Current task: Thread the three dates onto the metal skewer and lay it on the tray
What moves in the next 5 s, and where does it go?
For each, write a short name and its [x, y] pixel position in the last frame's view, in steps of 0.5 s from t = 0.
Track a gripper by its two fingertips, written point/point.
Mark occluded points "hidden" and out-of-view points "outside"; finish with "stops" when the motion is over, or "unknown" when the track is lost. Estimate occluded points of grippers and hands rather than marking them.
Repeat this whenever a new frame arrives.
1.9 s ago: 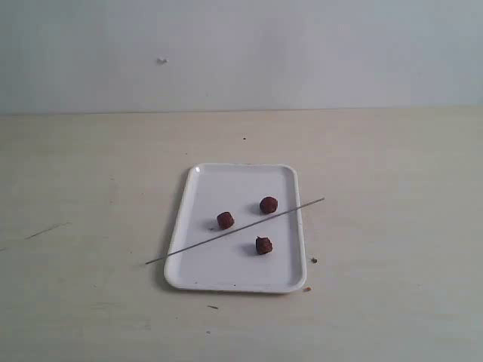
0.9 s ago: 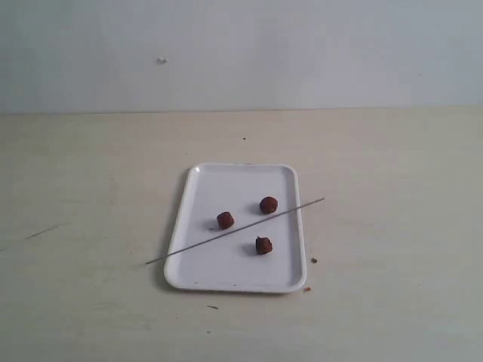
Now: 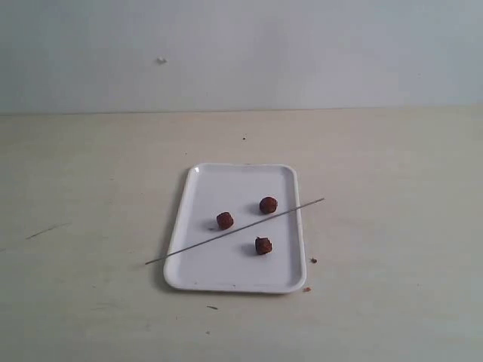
thin metal skewer: [235, 231] [235, 231] [235, 231] [237, 231] [258, 218] [234, 200] [198, 181] [162, 161] [115, 159] [97, 159] [99, 159]
robot's left gripper: outside [181, 211]/[194, 234] [199, 235]/[206, 262] [205, 246]/[205, 248] [215, 242]/[215, 244] [217, 184]/[218, 186] [153, 210]/[153, 211] [117, 177]/[117, 179] [80, 174]/[80, 175] [68, 177]/[69, 179] [69, 176]/[70, 178]
robot's right gripper: outside outside outside outside outside outside outside outside outside [437, 51]/[438, 51] [295, 193]/[290, 175]

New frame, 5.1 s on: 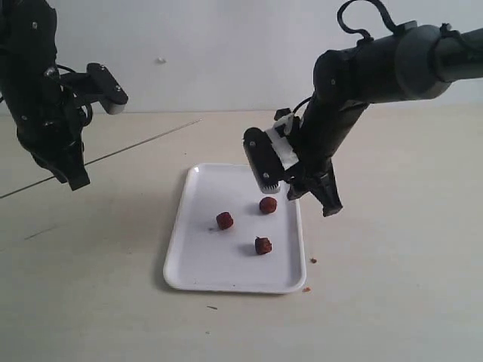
thin metal skewer: [99, 159] [98, 160] [99, 159] [100, 158] [100, 158] [101, 159] [107, 166] [128, 171] [159, 161] [170, 168] [185, 157]
robot's left gripper: [69, 178]/[70, 179] [69, 178]/[70, 180] [70, 177]/[71, 179] [71, 176]/[72, 178] [71, 176]/[72, 177] [72, 175]/[72, 177] [77, 193]/[78, 194] [97, 194]/[98, 195] [141, 182]/[142, 183] [156, 197]/[157, 197] [165, 189]/[166, 190]
robot's right gripper: [295, 200]/[285, 179] [275, 204]/[261, 185] [282, 212]/[264, 190] [277, 207]/[258, 184] [282, 220]/[263, 199] [277, 217]/[265, 201] [273, 201]/[263, 184] [262, 180]/[269, 165] [288, 143]/[303, 142] [264, 97]/[277, 103] [292, 89]/[303, 97]

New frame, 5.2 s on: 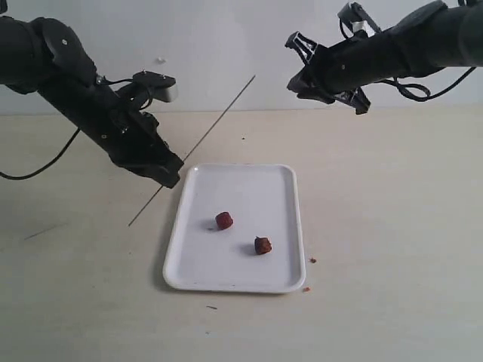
thin metal skewer: [192, 151] [216, 153] [228, 158] [225, 158] [222, 156] [224, 155] [223, 155] [223, 155] [236, 120] [235, 107] [202, 119]
dark red date: hidden hidden hidden hidden hidden hidden hidden hidden hidden [239, 97] [209, 111]
robot's left gripper: [174, 182]/[175, 183] [201, 188]/[202, 188] [212, 189]/[213, 189] [203, 194]/[205, 194] [204, 190]/[205, 190] [206, 189]/[207, 190] [210, 186]/[211, 187] [212, 182]/[214, 183] [226, 155]/[227, 155] [226, 143]/[227, 143] [203, 153]/[204, 153]
robot's right gripper: [289, 84]/[299, 93] [280, 68]/[289, 79] [278, 67]/[286, 78] [278, 66]/[286, 77] [278, 67]/[286, 77] [278, 72]/[287, 82] [276, 72]/[285, 82] [269, 72]/[278, 82] [250, 76]/[260, 85] [228, 89]/[247, 103] [234, 96]/[266, 108]

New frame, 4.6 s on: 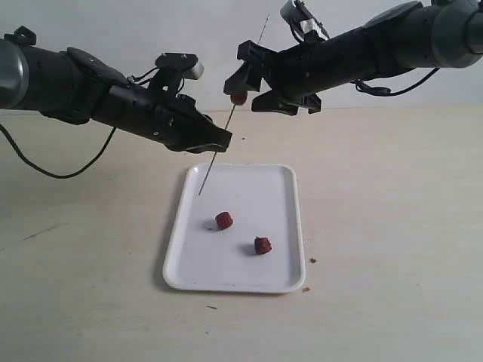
thin metal skewer: [234, 106] [194, 123] [160, 157] [139, 172] [129, 155] [121, 143] [122, 140] [125, 139] [128, 138] [146, 139] [189, 152]
dark red date: [239, 97] [202, 115] [173, 149] [155, 165] [146, 146] [135, 135] [135, 132] [138, 131] [140, 129] [158, 130] [200, 144]
dark red date: [263, 245] [263, 245] [263, 245] [263, 245] [263, 245] [263, 245] [263, 245] [265, 245] [267, 230] [282, 178] [315, 120]
robot's left gripper: [225, 144]/[227, 144] [188, 151]/[189, 152] [137, 185]/[138, 186] [114, 199]/[115, 200] [113, 177]/[114, 178] [98, 167]/[99, 168] [102, 168]/[103, 169] [106, 167]/[107, 168] [108, 166]/[109, 167] [117, 165]/[118, 166] [180, 191]/[181, 192]
robot's right gripper: [224, 88]/[251, 106] [258, 79]/[292, 89] [291, 99]/[330, 93] [283, 163]/[317, 143] [257, 203]/[289, 188] [243, 226]/[281, 208] [242, 249]/[282, 237] [249, 253]/[277, 245] [256, 250]/[269, 247] [277, 174]/[288, 174] [304, 115]/[313, 119]

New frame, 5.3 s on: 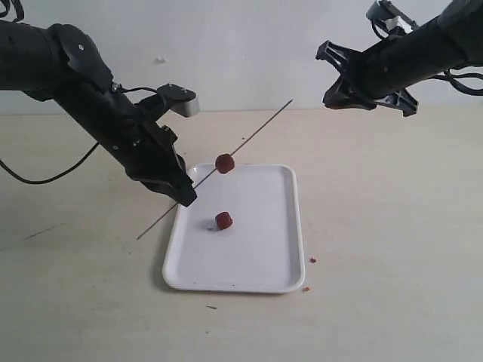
thin metal skewer: [214, 170] [224, 169] [234, 169] [237, 168] [247, 171] [246, 170] [245, 171] [246, 168] [250, 159] [261, 139] [272, 118]
dark red date: [224, 164] [233, 163] [242, 163] [246, 162] [255, 166] [254, 166] [253, 166] [252, 164] [256, 154] [268, 133] [279, 112]
dark red date: [332, 101] [325, 96] [318, 90] [318, 90] hidden hidden hidden hidden hidden hidden hidden
robot's left gripper: [192, 201]/[193, 201] [210, 198]/[211, 199] [212, 200]/[213, 201] [214, 198]/[215, 199] [227, 204]/[228, 205] [224, 203]/[225, 203] [222, 204]/[223, 205] [222, 202]/[223, 203] [222, 200]/[223, 201] [226, 186]/[227, 186] [262, 153]/[263, 153]
robot's right gripper: [324, 99]/[332, 104] [313, 86]/[321, 92] [311, 84]/[321, 92] [310, 84]/[320, 92] [310, 83]/[320, 92] [310, 83]/[321, 92] [311, 83]/[321, 91] [312, 83]/[322, 91] [311, 86]/[322, 93] [305, 86]/[315, 95] [289, 81]/[299, 90]

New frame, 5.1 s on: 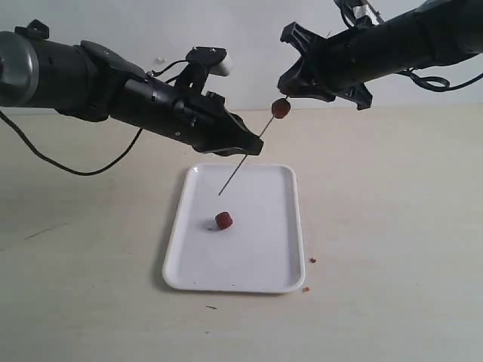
thin metal skewer: [275, 114] [268, 111] [228, 117] [171, 123] [114, 129] [115, 129] stops
dark red date: [281, 108] [269, 112] [229, 118] [176, 121] [122, 124] [122, 123] stops
dark red date: hidden [278, 100] [240, 107] [185, 111] [131, 115] [131, 114] [131, 114] stops
robot's left gripper: [263, 147]/[264, 147] [259, 146]/[261, 146] [195, 145]/[196, 145] [122, 149]/[123, 149] [103, 153]/[104, 153] [104, 153]/[105, 153] stops
robot's right gripper: [278, 83]/[289, 92] [265, 75]/[296, 96] [288, 82]/[325, 90] [233, 167]/[266, 148] [227, 220]/[217, 180] [230, 221]/[214, 186] [232, 230]/[217, 201] [232, 229]/[218, 203] [233, 231]/[220, 205] stops

